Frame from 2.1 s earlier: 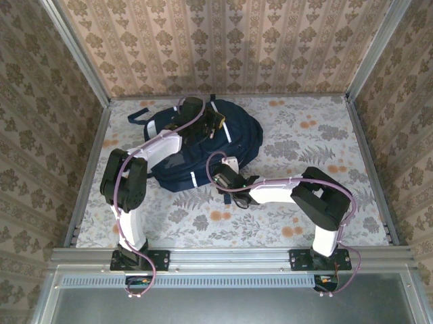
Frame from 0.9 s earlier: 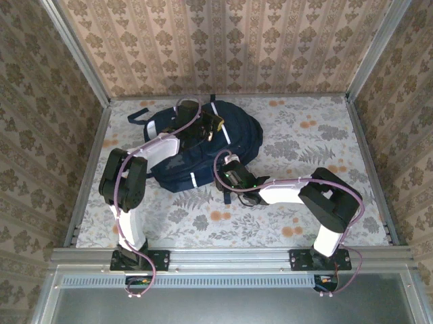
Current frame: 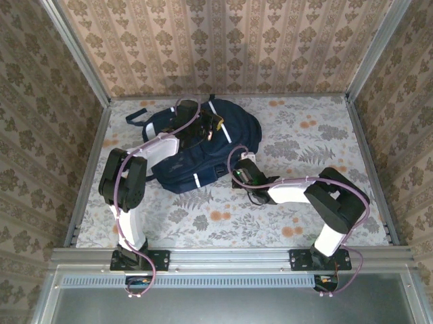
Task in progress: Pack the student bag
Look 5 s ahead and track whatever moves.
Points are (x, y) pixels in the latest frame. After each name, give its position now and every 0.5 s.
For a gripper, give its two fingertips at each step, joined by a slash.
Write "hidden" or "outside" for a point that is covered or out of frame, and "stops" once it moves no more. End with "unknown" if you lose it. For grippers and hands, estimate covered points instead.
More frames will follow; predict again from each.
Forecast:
robot's right gripper: (236, 173)/(238, 173) (237, 172)/(241, 171) (234, 178)/(242, 173) (235, 174)/(242, 170) (234, 170)/(235, 169) (244, 168)/(244, 168) (241, 178)/(248, 173) (233, 177)/(241, 173) (230, 171)/(237, 168) (236, 169)/(238, 168) (244, 168)/(245, 167)

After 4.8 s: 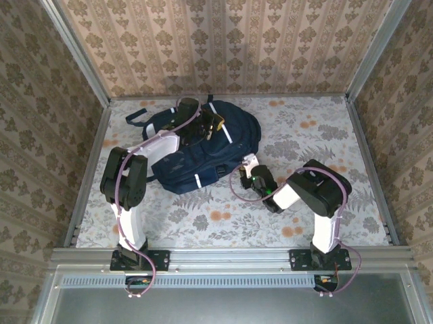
navy blue backpack: (201, 146) (200, 149) (195, 148) (188, 146) (187, 146) (187, 146) (186, 145) (185, 145) (194, 145) (201, 147) (202, 147)
robot's left gripper: (222, 122)/(222, 121) (222, 123)/(230, 111) (182, 154)/(195, 136) (169, 187)/(177, 169) (172, 173)/(177, 161) (173, 167)/(173, 166) (165, 165)/(165, 164) (162, 162)/(162, 161) (168, 146)/(176, 140) (160, 168)/(170, 157) (178, 182)/(182, 175)
robot's right gripper: (243, 167)/(245, 166) (238, 176)/(240, 175) (218, 189)/(220, 187) (200, 191)/(201, 190) (198, 193)/(200, 192) (201, 193)/(203, 192) (218, 187)/(219, 186) (229, 183)/(231, 182) (211, 198)/(212, 196) (194, 201)/(196, 199) (193, 200)/(194, 198)

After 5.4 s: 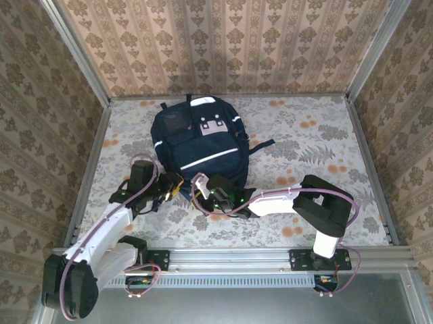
robot's left gripper: (178, 187)/(182, 180) (180, 192)/(183, 185) (181, 191)/(184, 185) (182, 187)/(182, 186) (178, 186)/(179, 186) (176, 184)/(176, 183) (152, 172)/(157, 164) (161, 199)/(167, 186) (170, 195)/(176, 184) (167, 188)/(167, 188) (166, 187)/(166, 186)
robot's right gripper: (193, 199)/(194, 198) (193, 199)/(194, 198) (192, 200)/(194, 198) (198, 200)/(199, 199) (215, 197)/(216, 196) (235, 186)/(237, 185) (196, 202)/(197, 201) (185, 199)/(186, 199) (185, 199)/(186, 199) (201, 198)/(201, 197) (211, 189)/(212, 189)

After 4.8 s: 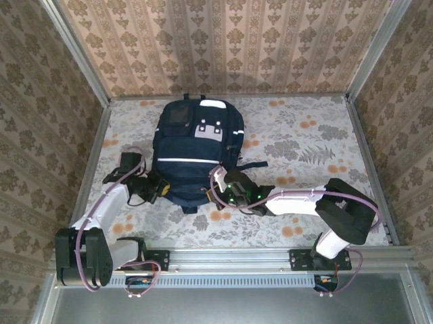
navy blue backpack: (198, 152) (197, 152) (197, 151) (197, 150) (194, 152) (191, 154) (188, 156) stops
robot's left gripper: (166, 188)/(166, 187) (165, 186)/(165, 186) (165, 187)/(165, 186) (162, 179)/(163, 179) (158, 185)/(158, 184) (152, 185)/(152, 184) (147, 188)/(156, 174) (168, 204)/(176, 190) (172, 197)/(176, 189) (172, 190)/(172, 190) (167, 188)/(167, 188)
robot's right gripper: (210, 192)/(210, 191) (211, 190)/(211, 190) (208, 194)/(208, 194) (218, 185)/(218, 185) (232, 186)/(232, 186) (232, 181)/(233, 181) (204, 194)/(204, 194) (196, 196)/(197, 195) (196, 197)/(197, 196) (197, 195)/(197, 195) (221, 182)/(221, 182)

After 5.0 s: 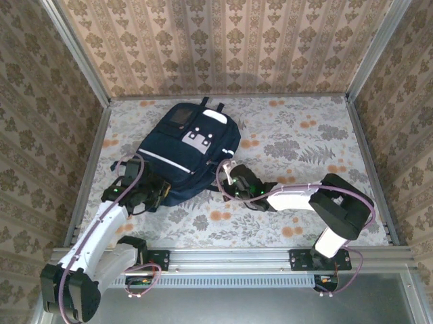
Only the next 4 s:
navy blue backpack: (186, 155) (198, 156) (211, 157) (221, 158) stops
robot's left gripper: (167, 188)/(167, 188) (186, 187)/(187, 186) (240, 186)/(242, 184) (238, 192)/(242, 188) (246, 184)/(261, 174) (192, 135)/(215, 136) (121, 154)/(147, 150) (125, 160)/(148, 157) (132, 154)/(155, 154)
robot's right gripper: (221, 182)/(221, 182) (234, 173)/(245, 170) (274, 150)/(290, 153) (277, 153)/(293, 155) (274, 152)/(291, 153) (269, 145)/(295, 142) (283, 132)/(311, 132) (297, 151)/(322, 153) (290, 147)/(313, 147)

